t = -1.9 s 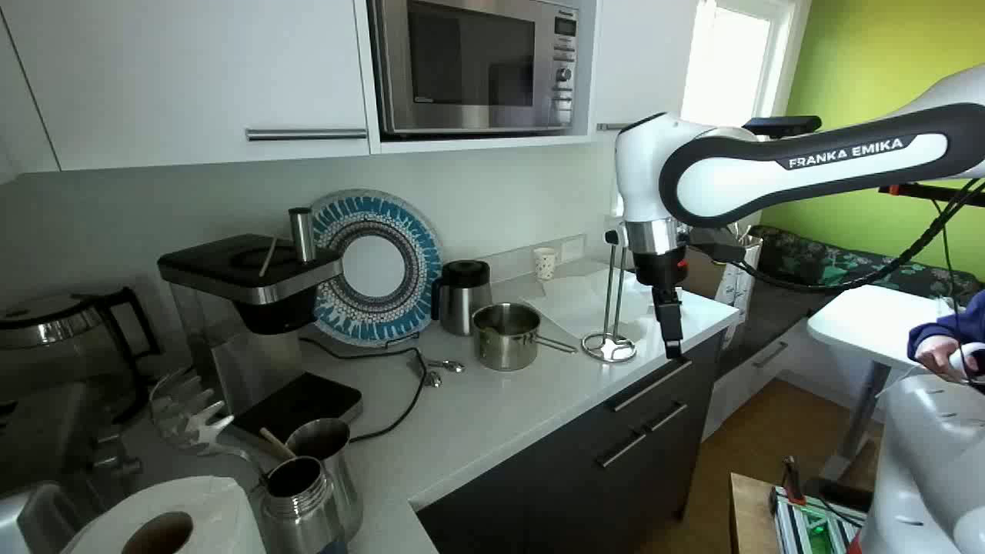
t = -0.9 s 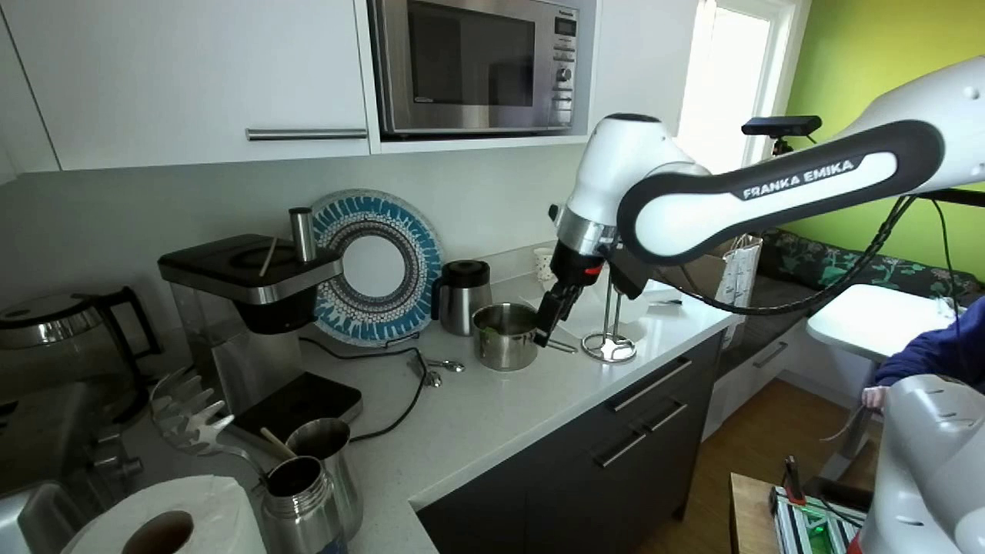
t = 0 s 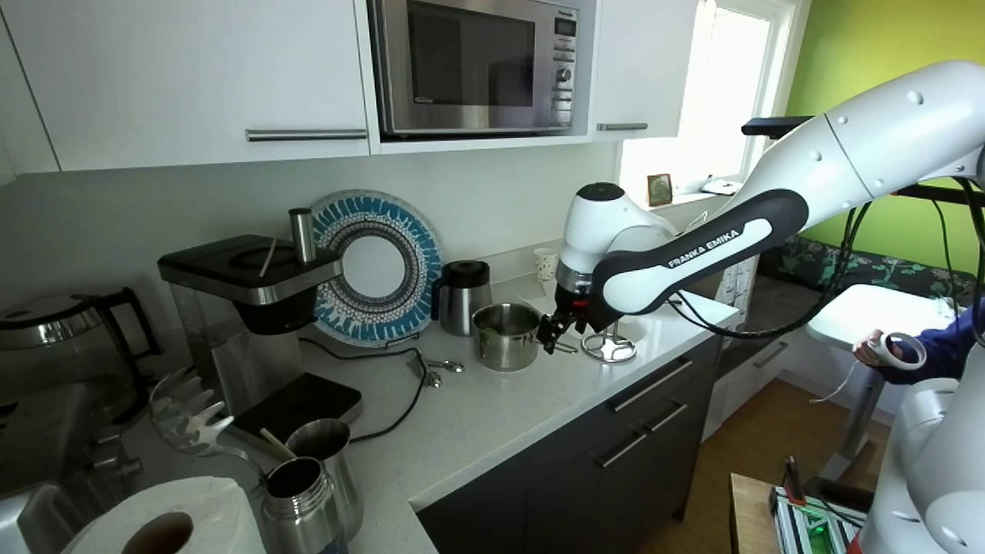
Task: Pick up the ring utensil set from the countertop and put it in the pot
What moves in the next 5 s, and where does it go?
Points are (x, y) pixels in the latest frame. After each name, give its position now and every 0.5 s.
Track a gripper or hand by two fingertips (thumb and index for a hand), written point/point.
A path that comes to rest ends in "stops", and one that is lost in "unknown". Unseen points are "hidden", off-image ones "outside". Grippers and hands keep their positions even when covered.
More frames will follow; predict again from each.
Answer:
human hand: (877, 337)/(870, 360) (891, 383)/(882, 402) outside outside outside outside outside outside outside outside outside
gripper: (578, 331)/(549, 350) (549, 315)/(520, 329) (493, 329)/(462, 346) (486, 328)/(455, 344) (461, 334)/(424, 343) (444, 359)/(408, 370) (442, 341)/(406, 349) (456, 326)/(421, 338) (463, 334)/(429, 349) (467, 343)/(433, 358) (457, 358)/(422, 367)

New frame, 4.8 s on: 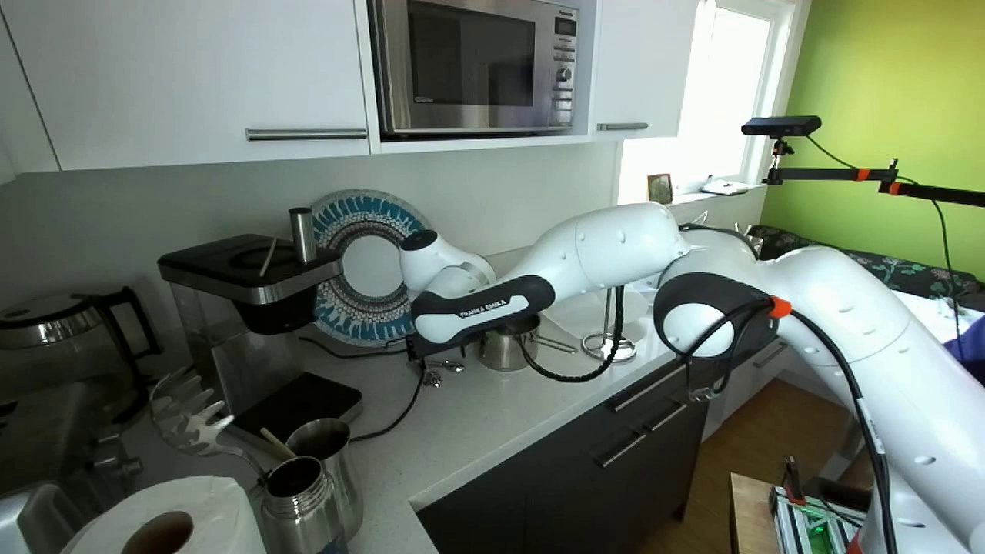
gripper: (463, 353)/(427, 365) (449, 361)/(413, 367) (443, 366)/(411, 371) (431, 368)/(419, 370) (430, 348)/(430, 348) (449, 325)/(439, 327) (453, 358)/(422, 363) (450, 368)/(421, 372) (455, 366)/(420, 370) (466, 368)/(437, 375) (459, 369)/(445, 372)

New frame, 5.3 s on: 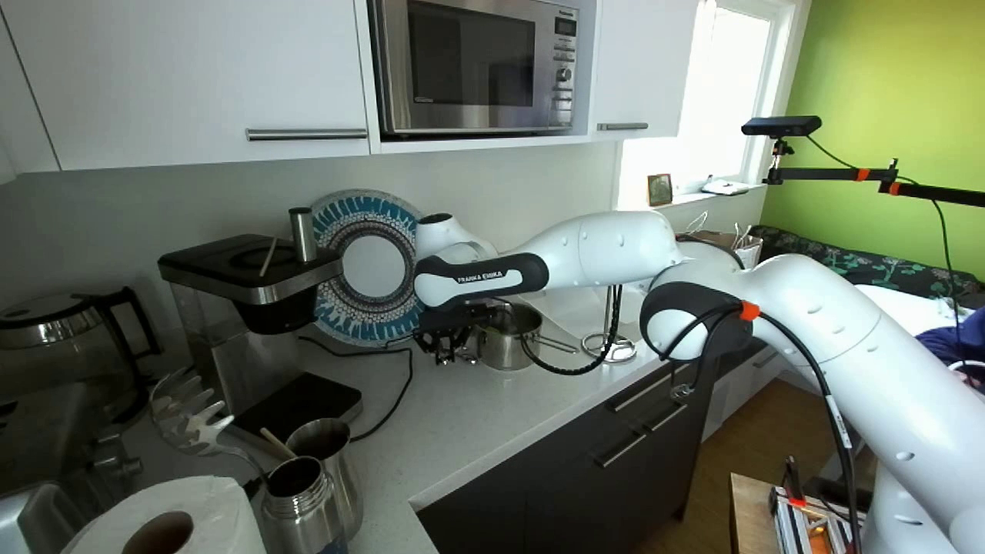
metal measuring spoons on a ring: (451, 352) (447, 357) (443, 361) (440, 365) (440, 365) (440, 365) (442, 366) (443, 363) (433, 334) (434, 296) (448, 269)
human hand: outside outside outside (977, 365)/(982, 380) outside outside outside (962, 362)/(954, 374) (982, 342)/(980, 356) outside outside
gripper: (453, 359)/(440, 362) (445, 332)/(432, 334) (442, 291)/(432, 291) (437, 285)/(431, 285) (445, 334)/(418, 338) (455, 359)/(426, 364) (446, 362)/(431, 364) (441, 358)/(433, 359) (433, 314)/(426, 314) (434, 273)/(426, 272) (459, 248)/(452, 247)

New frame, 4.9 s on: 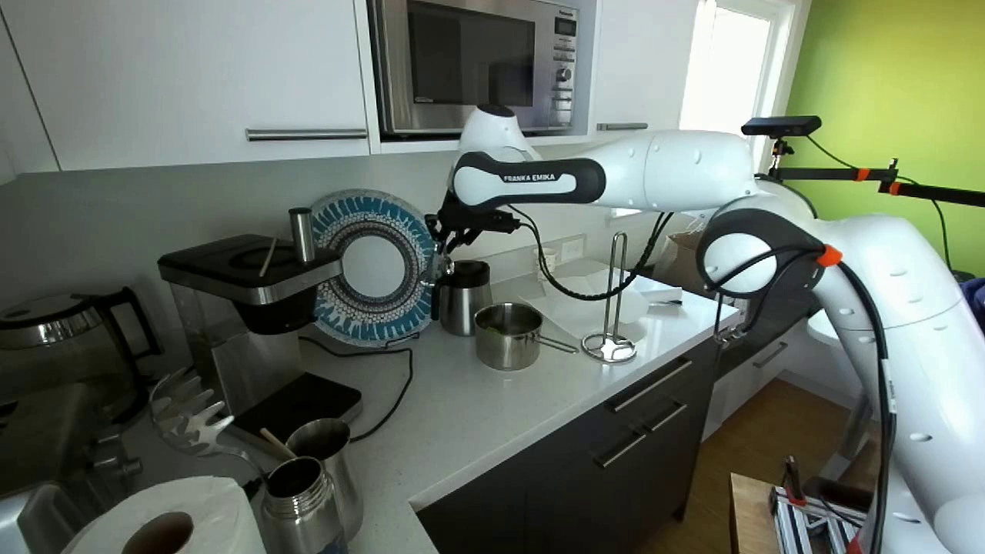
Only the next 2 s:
metal measuring spoons on a ring: (437, 268) (477, 272) (516, 283) (513, 299) (510, 315)
gripper: (449, 252)/(442, 252) (482, 259)/(475, 259) (516, 266)/(510, 268) (526, 296)/(519, 297) (532, 321)/(521, 325)

